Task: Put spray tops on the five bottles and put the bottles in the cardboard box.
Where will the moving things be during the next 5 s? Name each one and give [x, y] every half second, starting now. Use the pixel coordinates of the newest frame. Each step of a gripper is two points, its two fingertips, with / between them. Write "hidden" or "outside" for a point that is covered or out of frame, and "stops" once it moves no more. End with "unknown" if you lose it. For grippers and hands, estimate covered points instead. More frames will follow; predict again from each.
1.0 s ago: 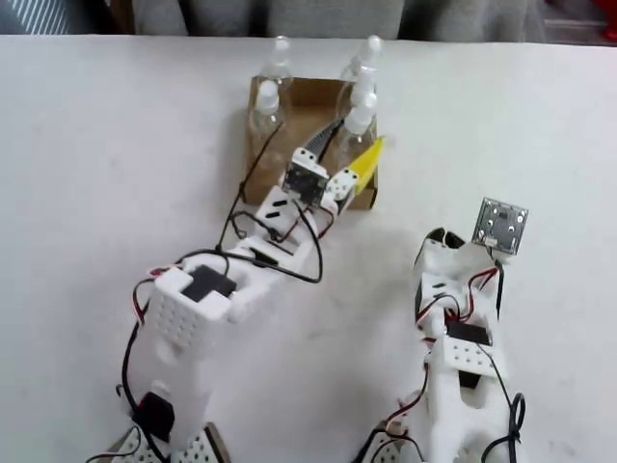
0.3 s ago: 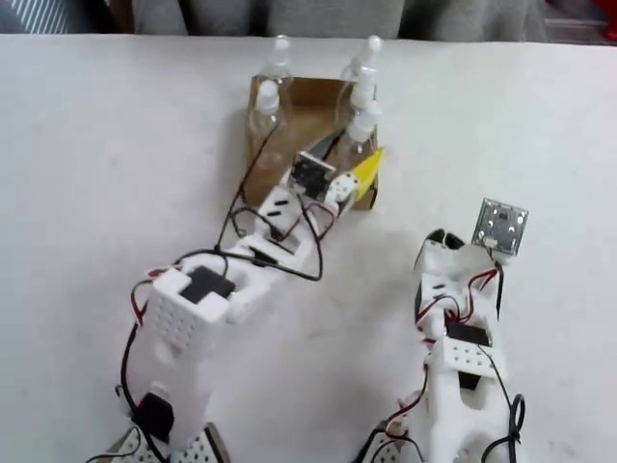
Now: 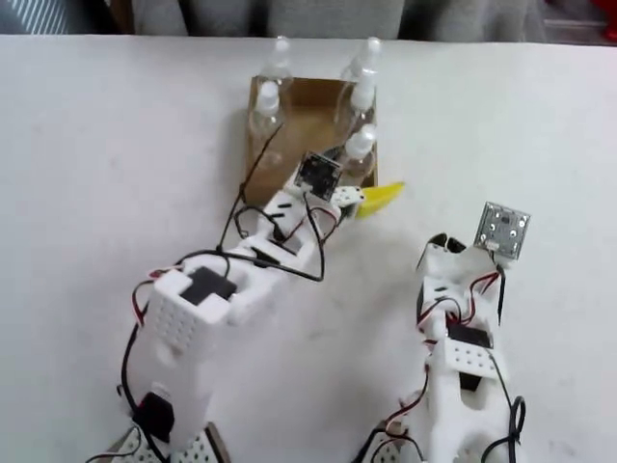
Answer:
left gripper: [348, 144]/[405, 182] [348, 142]/[406, 182] [346, 139]/[408, 181] [343, 130]/[410, 175] [339, 120]/[413, 168] [324, 120]/[397, 167] [262, 157]/[310, 186] [201, 193]/[222, 205] [164, 232]/[170, 233] [166, 275]/[172, 277] [167, 300]/[174, 302]
right gripper: [444, 233]/[450, 237] [444, 233]/[450, 237] [444, 233]/[450, 237] [444, 233]/[450, 237] [444, 233]/[450, 237] [442, 233]/[448, 236] [430, 229]/[435, 232] [417, 225]/[423, 228] [399, 241]/[405, 243] [373, 286]/[380, 286] [370, 311]/[377, 312]

